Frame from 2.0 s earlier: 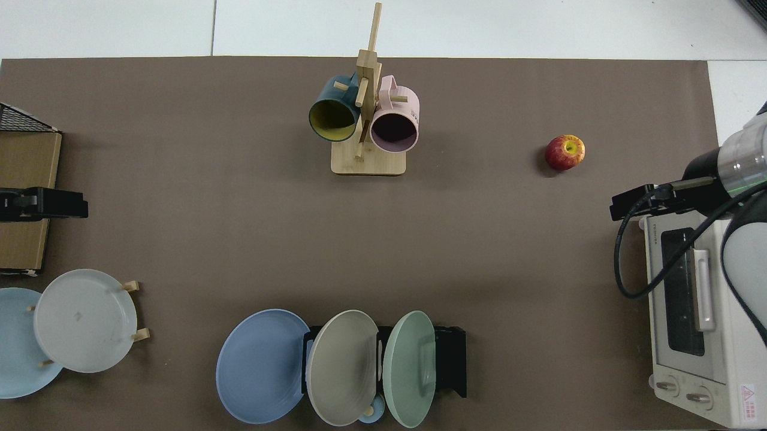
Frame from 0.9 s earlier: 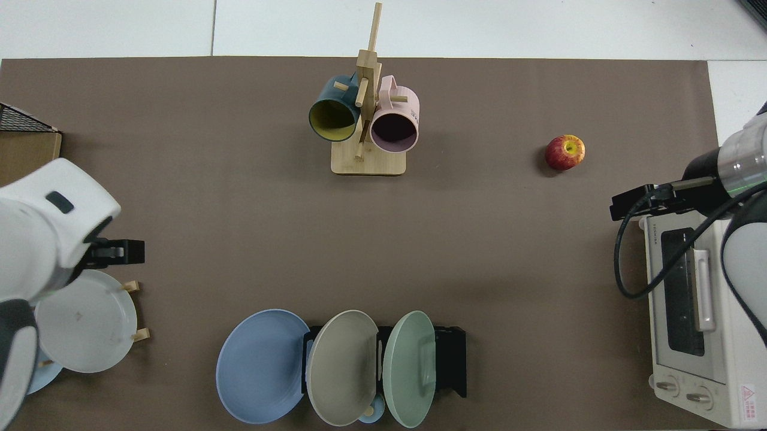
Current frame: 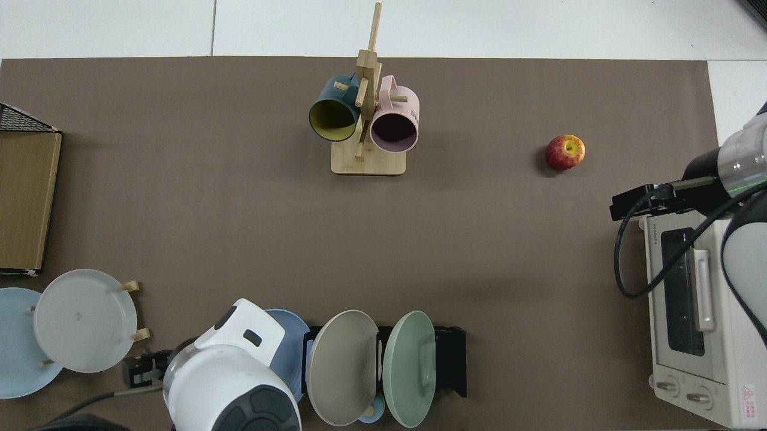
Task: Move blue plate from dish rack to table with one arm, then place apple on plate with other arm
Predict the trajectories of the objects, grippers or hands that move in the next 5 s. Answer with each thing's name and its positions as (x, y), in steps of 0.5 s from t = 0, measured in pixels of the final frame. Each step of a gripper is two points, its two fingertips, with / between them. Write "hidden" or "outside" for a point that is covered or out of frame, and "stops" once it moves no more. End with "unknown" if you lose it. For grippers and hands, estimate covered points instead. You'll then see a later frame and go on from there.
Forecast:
blue plate: (264, 366) (264, 366) (264, 366) (264, 366) (264, 366) (265, 362) (257, 346) (242, 329) (222, 301) (210, 236) (216, 207)
robot's left gripper: (217, 343)/(150, 356) (238, 361)/(180, 377) (247, 360)/(193, 375) (240, 358)/(204, 367) (234, 356)/(213, 361) (222, 357)/(216, 358) (221, 356)/(216, 357) (210, 366)/(207, 367) (173, 323)/(169, 324) (150, 241)/(146, 242) (156, 215)/(153, 216)
robot's right gripper: (676, 208)/(616, 214) (676, 208)/(616, 214) (676, 208)/(616, 214) (676, 208)/(616, 214) (676, 208)/(616, 214) (676, 208)/(616, 214) (676, 208)/(616, 214) (681, 208)/(621, 214) (694, 211)/(634, 214) (700, 193)/(640, 196) (657, 158)/(604, 161)

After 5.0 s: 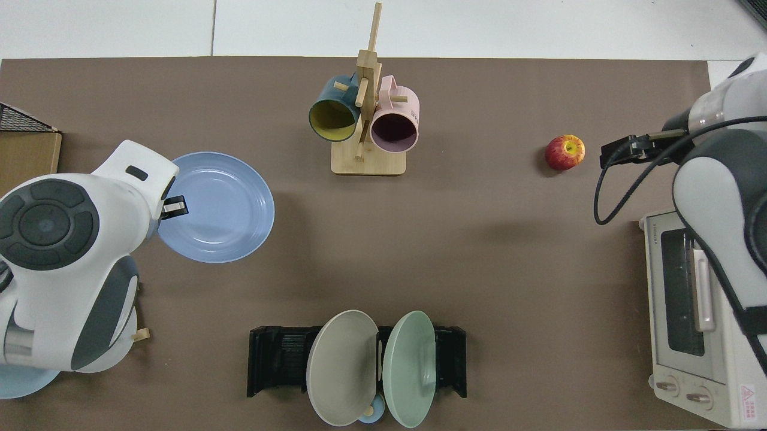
blue plate: (216, 207) (246, 202) (303, 221) (351, 244) (359, 254) stops
red apple: (564, 152) (564, 152) (564, 152) (564, 152) hidden (571, 152) (585, 155) (590, 157) (589, 162) (530, 179) (442, 215)
robot's left gripper: (156, 215)/(153, 216) (194, 209)/(191, 209) (255, 223)/(253, 224) (306, 246)/(304, 247) (315, 255)/(313, 256) (323, 255)/(303, 256) (312, 252)/(276, 255) (283, 229)/(240, 236) (251, 218)/(201, 227) (170, 200)/(112, 209) (90, 204)/(26, 212)
robot's right gripper: (658, 158)/(604, 161) (612, 134)/(566, 138) (594, 135)/(551, 139) (575, 138)/(535, 142) (574, 149)/(538, 153) (584, 147)/(551, 151) (602, 147)/(565, 151) (605, 146)/(568, 151) (605, 152)/(567, 157) (550, 172)/(511, 172) (462, 208)/(424, 202)

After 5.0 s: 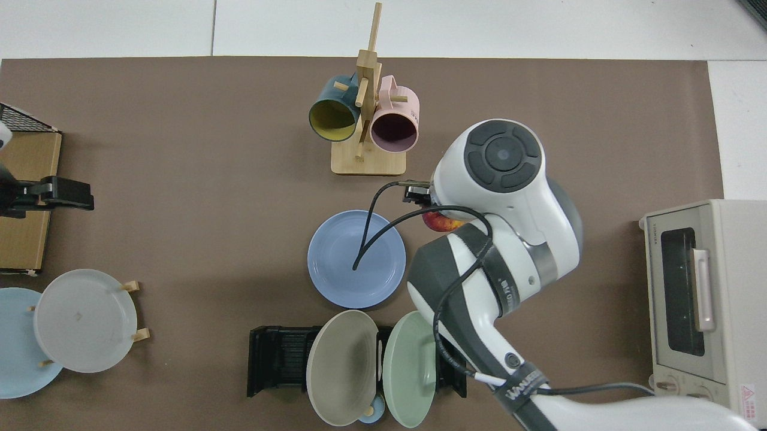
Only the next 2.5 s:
red apple: (442, 214) (362, 263) hidden (358, 261) stops
robot's left gripper: (90, 204)/(26, 212) (86, 211)/(16, 216) (110, 212)/(40, 214) (97, 211)/(26, 215) stops
robot's right gripper: (462, 207)/(424, 202) (390, 256)/(355, 247) (380, 262)/(349, 253) (386, 258)/(346, 244) (493, 190)/(442, 182) (627, 150)/(575, 149)

